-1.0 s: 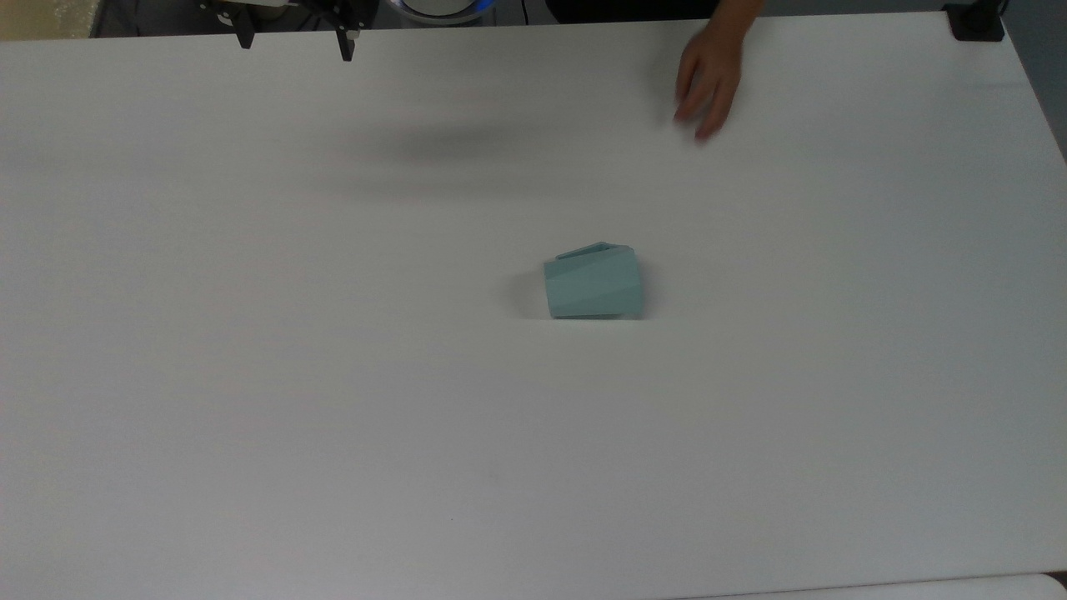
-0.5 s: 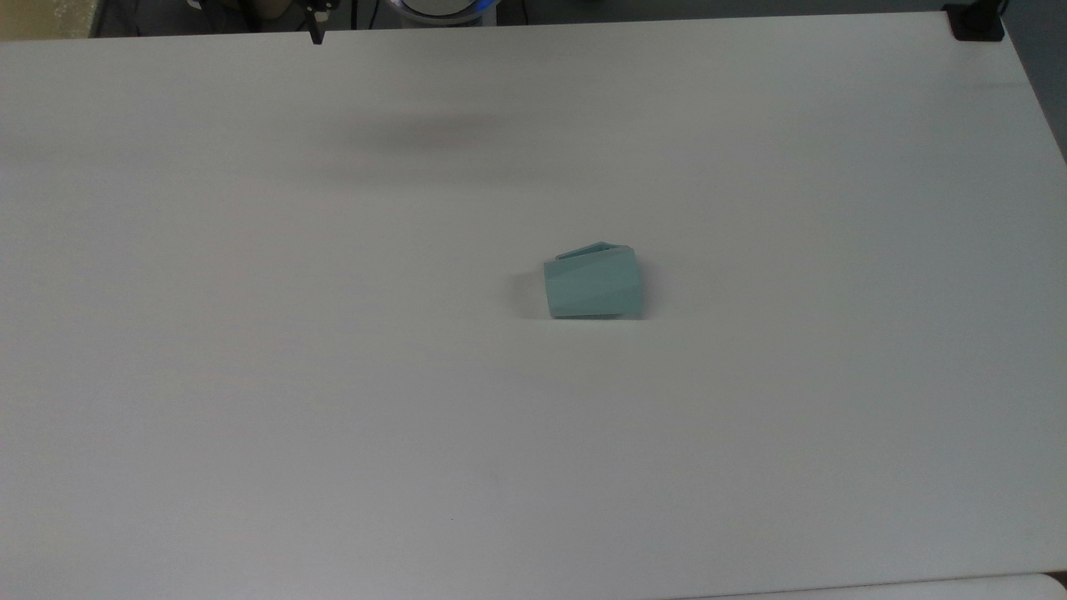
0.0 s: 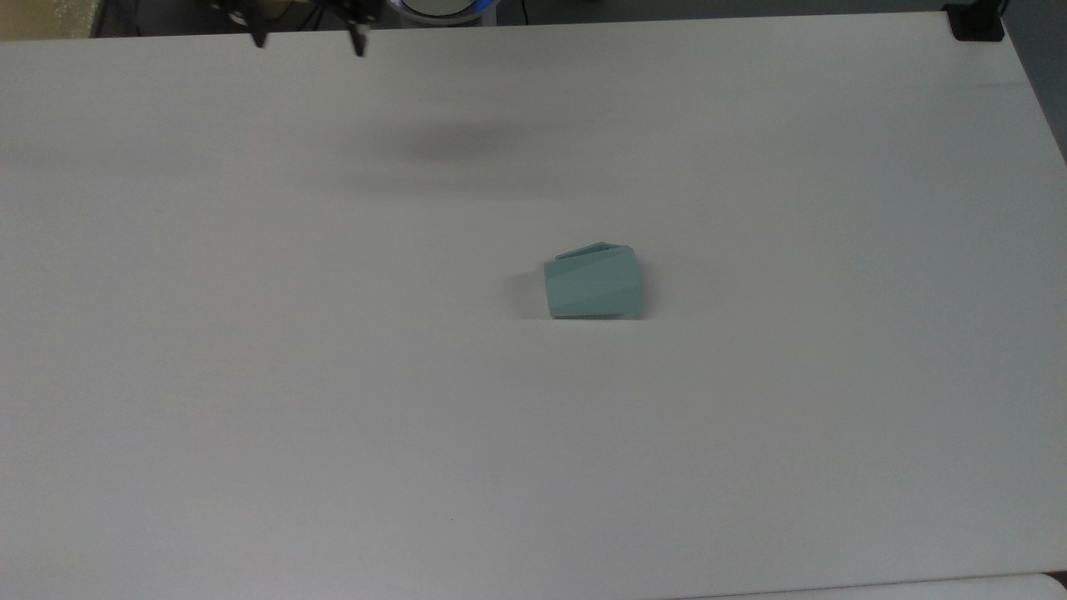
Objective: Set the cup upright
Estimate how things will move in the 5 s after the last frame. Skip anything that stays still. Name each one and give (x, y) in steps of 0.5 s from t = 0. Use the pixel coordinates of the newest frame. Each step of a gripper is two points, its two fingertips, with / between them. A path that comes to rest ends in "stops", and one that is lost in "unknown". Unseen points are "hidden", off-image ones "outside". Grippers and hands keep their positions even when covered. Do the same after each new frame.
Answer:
teal hexagonal cup: (594, 282) (594, 282) (594, 282) (594, 282) (594, 282) (594, 282) (594, 282) (593, 283) (591, 283) (569, 256) (488, 196)
robot gripper: (260, 47)/(360, 55) (460, 124)/(560, 143) (574, 163)/(658, 191) (628, 176)/(687, 211) (623, 213)/(663, 246) (616, 239)/(648, 270) (595, 261)/(627, 290) (587, 283)/(597, 288) (583, 281)/(593, 286) (545, 247)/(555, 252) (447, 190)/(458, 193)

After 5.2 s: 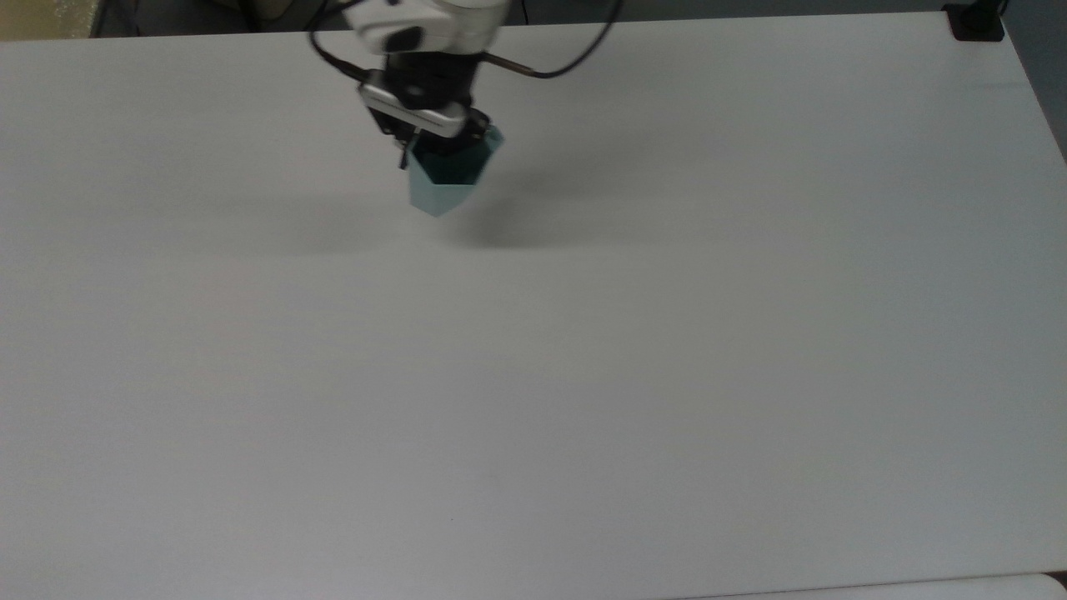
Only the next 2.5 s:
teal hexagonal cup: (448, 168) (360, 154) (368, 190) (380, 203) stops
robot gripper: (402, 167)/(413, 168) (318, 157)/(332, 157) (328, 194)/(340, 192) (339, 205)/(361, 207) (317, 179)/(371, 194) (287, 145)/(368, 170)

